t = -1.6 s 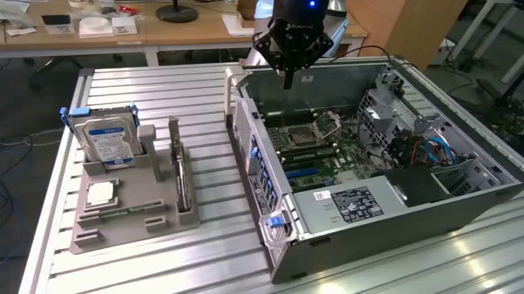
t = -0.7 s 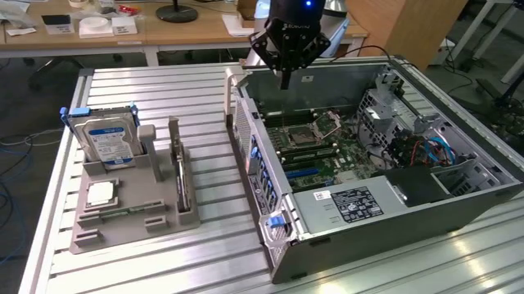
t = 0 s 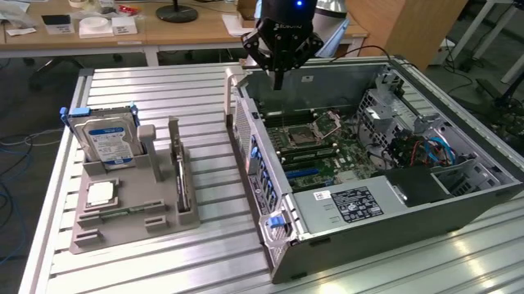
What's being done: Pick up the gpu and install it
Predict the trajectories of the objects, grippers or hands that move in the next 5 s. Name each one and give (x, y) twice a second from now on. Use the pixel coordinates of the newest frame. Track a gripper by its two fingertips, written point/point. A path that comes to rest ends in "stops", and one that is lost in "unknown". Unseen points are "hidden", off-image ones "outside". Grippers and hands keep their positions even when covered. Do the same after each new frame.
robot gripper: (275, 90)/(279, 90) (269, 90)/(273, 90) (263, 91)/(267, 91) (256, 92)/(260, 92) (249, 92)/(254, 92) (243, 93)/(248, 93) (234, 94)/(239, 94) (225, 94)/(230, 94) (217, 95)/(221, 95) (208, 95)/(212, 95) (199, 96)/(204, 96)

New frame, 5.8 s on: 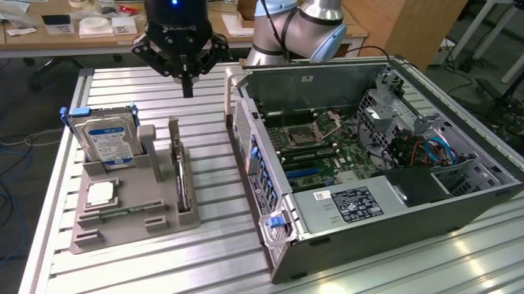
robot gripper: (186, 97)/(191, 97) (179, 98)/(184, 98) (173, 99)/(178, 99) (166, 100)/(171, 99) (160, 101)/(165, 100) (155, 101)/(159, 100) (153, 101)/(158, 100) (153, 101)/(158, 100) (152, 101)/(160, 100) (145, 102)/(166, 99) (140, 103)/(172, 100)

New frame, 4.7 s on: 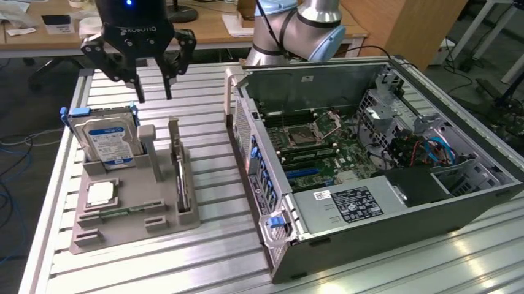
robot gripper: (142, 102)/(169, 99) (140, 104)/(173, 100) (139, 107)/(175, 103) (140, 110)/(176, 106) (141, 114)/(176, 110) (141, 120)/(177, 116) (141, 125)/(178, 122) (141, 131)/(179, 127) (142, 135)/(180, 131) (146, 139)/(183, 135) (150, 143)/(185, 139)

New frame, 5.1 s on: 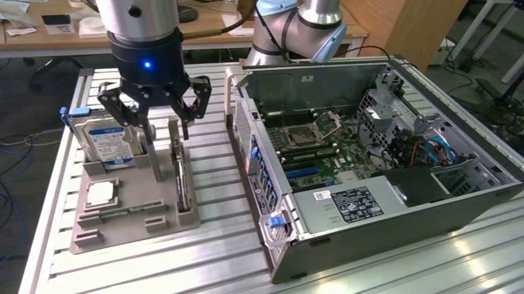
robot gripper: (151, 144)/(186, 140) (153, 146)/(188, 142) (154, 149)/(189, 145) (155, 152)/(190, 148) (155, 155)/(191, 151) (156, 158)/(192, 154) (156, 161)/(193, 157) (157, 164)/(193, 159) (158, 167)/(194, 162) (158, 170)/(194, 164) (159, 173)/(194, 167)

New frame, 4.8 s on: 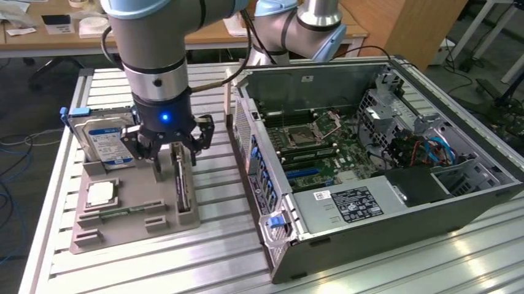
robot gripper: (159, 171)/(194, 166) (160, 175)/(194, 169) (161, 178)/(195, 173) (162, 180)/(195, 175) (162, 182)/(195, 178) (163, 184)/(196, 180) (164, 186)/(195, 182) (166, 186)/(193, 182) (169, 186)/(192, 183) stops

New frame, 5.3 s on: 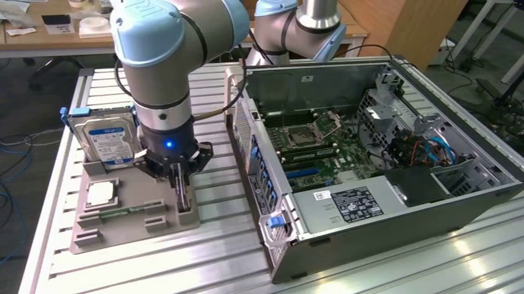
graphics card: (179, 168) (179, 168) (179, 168) (179, 168) (179, 168) (180, 167) (180, 166) (179, 161) (177, 154) (175, 146) (174, 141)
robot gripper: (174, 187)/(187, 185) (174, 187)/(188, 185) (174, 187)/(188, 185) (175, 187)/(189, 185) (176, 187)/(189, 185) (176, 185)/(189, 183) (176, 184)/(188, 182) (175, 179)/(188, 177) (173, 172)/(186, 169) (171, 164)/(185, 162) (170, 160)/(184, 158)

